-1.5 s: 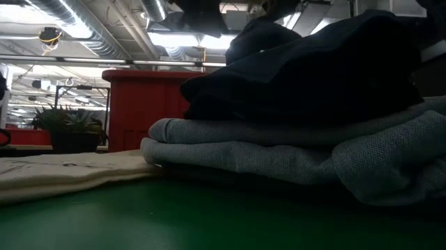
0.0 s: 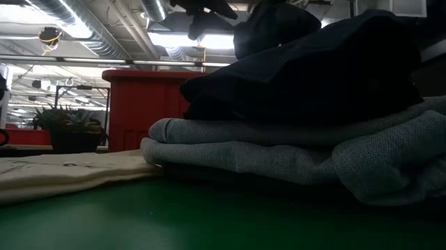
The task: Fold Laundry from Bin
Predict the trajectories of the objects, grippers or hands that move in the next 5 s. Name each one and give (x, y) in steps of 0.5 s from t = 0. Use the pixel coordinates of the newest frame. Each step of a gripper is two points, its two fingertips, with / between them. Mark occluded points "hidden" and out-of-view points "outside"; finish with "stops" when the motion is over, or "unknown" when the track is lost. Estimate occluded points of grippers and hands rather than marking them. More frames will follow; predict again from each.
dark navy pants with white label: (275, 33) (271, 28) (267, 22) (264, 17) (234, 45) (219, 55) (201, 58) (181, 67) (133, 94) (89, 112) (80, 115)
robot's left gripper: (234, 27)/(237, 18) (233, 30)/(237, 21) (241, 14)/(244, 3) outside outside outside outside outside outside (62, 31)/(61, 30) (39, 45)/(38, 44)
robot's right gripper: (273, 5)/(272, 5) (273, 5)/(272, 5) outside (267, 0)/(266, 0) (269, 1)/(263, 2) outside/(265, 8) (266, 4)/(254, 13) (229, 21)/(217, 27) (218, 65)/(205, 70) (188, 75)/(176, 76) (159, 105)/(147, 102)

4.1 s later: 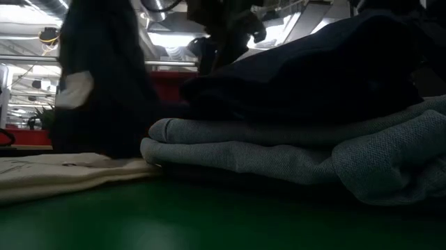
dark navy pants with white label: (122, 101) (80, 115) (80, 115) (80, 115) (96, 105) (122, 89) (148, 72) (183, 69) (224, 65) (253, 59) (265, 59)
robot's left gripper: outside (49, 41)/(49, 40) (39, 44)/(39, 44) (42, 42)/(42, 42) (46, 36)/(45, 36) outside outside outside outside outside outside
robot's right gripper: (215, 71)/(201, 75) (185, 77)/(174, 78) (160, 116)/(149, 112) (164, 143)/(153, 137) (172, 138)/(171, 138) (193, 58)/(192, 58) (210, 23)/(210, 23) (259, 27)/(259, 27) (292, 35)/(292, 35) (344, 63)/(344, 63) (393, 92)/(393, 92)

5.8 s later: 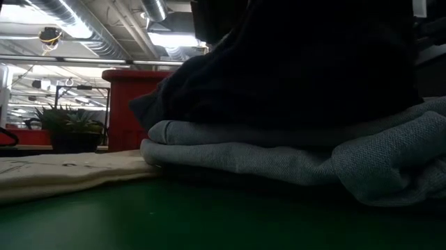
robot's right gripper: (395, 97)/(384, 98) (396, 96)/(377, 99) (379, 91)/(361, 95) (435, 82)/(413, 91) (390, 75)/(372, 83) (402, 109)/(384, 115) (398, 97)/(379, 106) (387, 106)/(374, 111) (371, 98)/(370, 98) (363, 95)/(361, 95) (367, 94)/(358, 96)

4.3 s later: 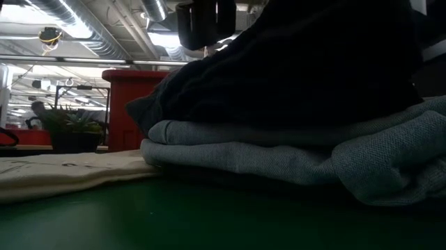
dark navy pants with white label: (293, 62) (293, 62) (293, 62) (293, 62) (293, 62) (293, 62) (293, 62) (293, 61) (294, 56) (295, 51) (298, 46)
robot's left gripper: outside outside outside (113, 57)/(115, 43) (136, 117)/(140, 107) (167, 146)/(177, 137) (167, 152)/(179, 144) (178, 166)/(191, 157) (206, 138)/(207, 137) (237, 53)/(237, 53) (255, 15)/(255, 14)
robot's right gripper: (362, 95)/(361, 95) (364, 95)/(360, 95) (373, 93)/(357, 97) (376, 93)/(359, 97) (377, 93)/(360, 97) (376, 93)/(360, 97) (366, 92)/(351, 96) (366, 92)/(351, 96) (366, 92)/(351, 96) (365, 92)/(350, 95) (331, 82)/(318, 85)

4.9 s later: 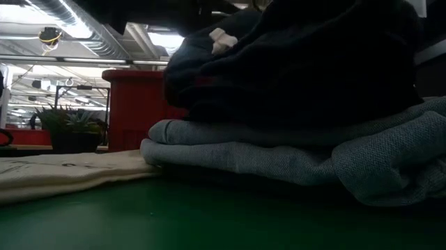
dark navy pants with white label: (296, 47) (303, 42) (311, 36) (311, 38) (311, 39) (311, 39) (312, 39) (313, 39) (314, 39) (330, 34) (362, 28)
robot's left gripper: (252, 19)/(252, 19) (297, 1)/(297, 1) (377, 14)/(378, 13) (383, 39)/(400, 0) outside outside (235, 31)/(243, 14) (233, 62)/(251, 32) (247, 57)/(260, 28) (260, 23)/(260, 21) outside
robot's right gripper: (337, 85)/(324, 88) (332, 79)/(319, 83) (359, 48)/(343, 55) (352, 26)/(336, 36) (355, 18)/(338, 29) (346, 3)/(325, 14) (329, 34)/(308, 42) (328, 34)/(307, 42) (324, 42)/(304, 50) (330, 59)/(318, 64) (327, 72)/(326, 73)

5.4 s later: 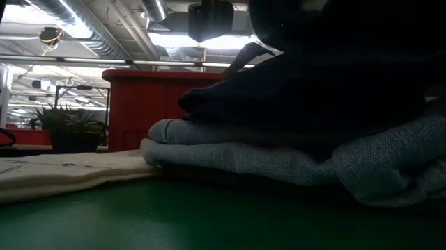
dark navy pants with white label: (362, 31) (362, 38) (362, 44) (362, 50) (362, 54) (362, 54) (358, 56) (337, 44) (335, 41) (333, 39) (334, 43)
robot's left gripper: outside outside (297, 2)/outside (277, 5)/outside (281, 39)/outside (282, 39)/outside (280, 37)/(292, 13) (242, 12)/(242, 12) (223, 7)/(224, 6) (214, 18)/outside outside
robot's right gripper: (331, 73)/(329, 73) (338, 75)/(336, 75) (351, 76)/(340, 78) (356, 75)/(338, 77) (321, 38)/(304, 44) (321, 78)/(304, 86) (294, 72)/(293, 72) (290, 76)/(289, 76) (281, 75)/(281, 75) (286, 77)/(282, 74) (296, 55)/(288, 53)

